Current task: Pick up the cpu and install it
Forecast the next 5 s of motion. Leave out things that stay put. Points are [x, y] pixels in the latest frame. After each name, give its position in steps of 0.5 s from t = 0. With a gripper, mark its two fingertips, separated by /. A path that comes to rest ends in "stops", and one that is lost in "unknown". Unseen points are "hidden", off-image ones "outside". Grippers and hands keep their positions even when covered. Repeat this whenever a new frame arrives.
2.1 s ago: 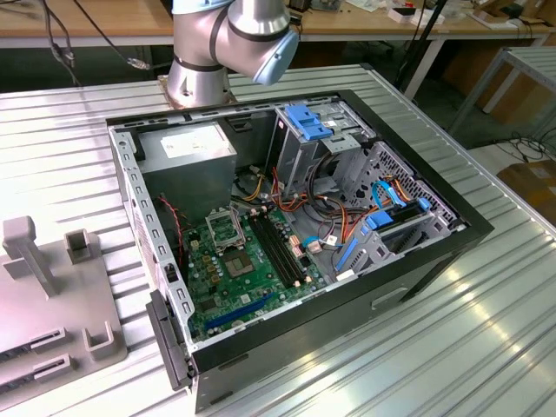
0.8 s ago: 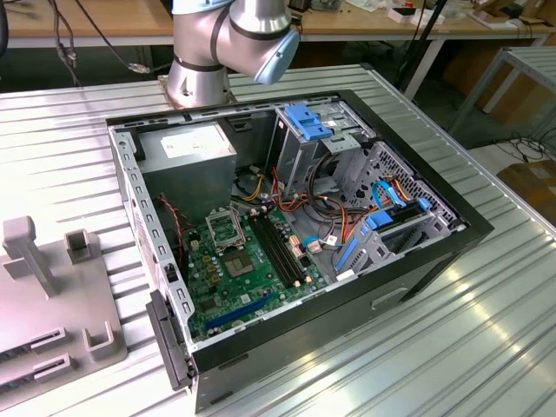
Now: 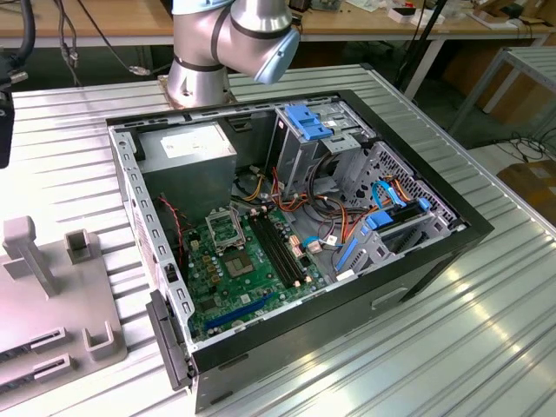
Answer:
square silver CPU chip: hidden hidden hidden hidden hidden [0, 201] [0, 200] [8, 197] [29, 193] [50, 189] [62, 187]
gripper: outside outside [0, 199]/outside [1, 199]/outside [5, 198]/outside [12, 197]/outside [20, 195]/outside [24, 194]/outside [32, 193]/outside [74, 185]/[28, 194] [85, 183]/[40, 192]

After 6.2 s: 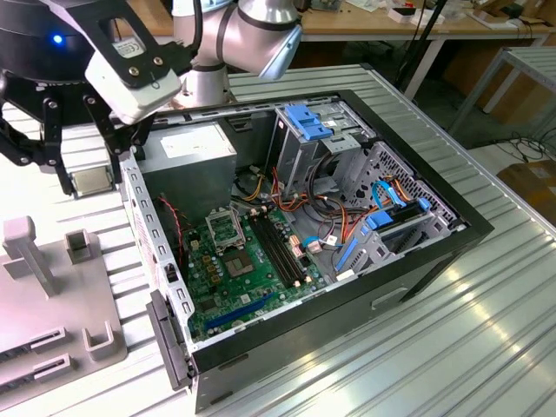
square silver CPU chip: [91, 182] [104, 179] [116, 177] [128, 175] [138, 173] [145, 172] [150, 171] [154, 170] [155, 169] [164, 168] [174, 166]
gripper: [113, 177]/[72, 186] [123, 176]/[82, 184] [134, 174]/[94, 182] [146, 171]/[108, 179] [156, 169]/[119, 177] [166, 168]/[129, 175] [170, 167]/[133, 174] [170, 167]/[134, 174] [171, 166]/[135, 174] [179, 165]/[144, 172] [189, 163]/[155, 171]

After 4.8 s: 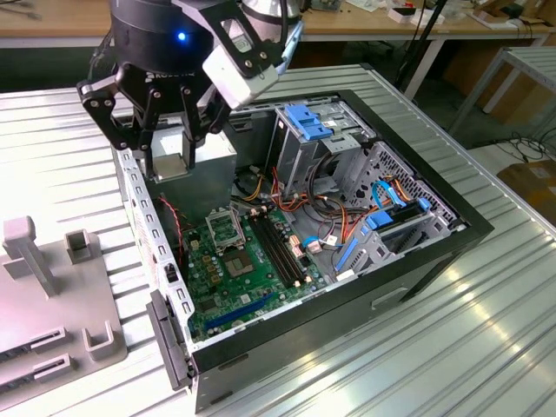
square silver CPU chip: [170, 167] [181, 166] [193, 164] [204, 162] [210, 162] [213, 162] [217, 165] [222, 167] [226, 170] [234, 171] [248, 172]
gripper: [186, 164]/[151, 171] [196, 163]/[162, 170] [206, 161]/[173, 168] [220, 160]/[188, 167] [226, 160]/[195, 167] [226, 160]/[195, 167] [226, 160]/[195, 167] [227, 161]/[196, 168] [235, 169]/[204, 176] [247, 169]/[218, 176] [259, 169]/[230, 175]

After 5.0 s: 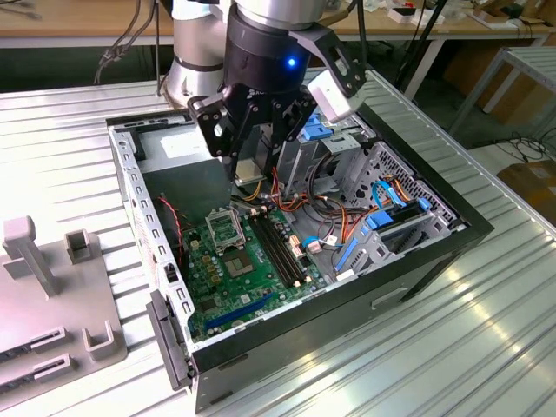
gripper: [259, 169]/[230, 175] [259, 170]/[231, 176] [259, 170]/[231, 177] [259, 170]/[231, 177] [259, 171]/[230, 177] [259, 172]/[230, 177] [259, 172]/[230, 177] [258, 173]/[230, 178] [258, 176]/[229, 181] [257, 178]/[229, 184] [257, 181]/[229, 186]

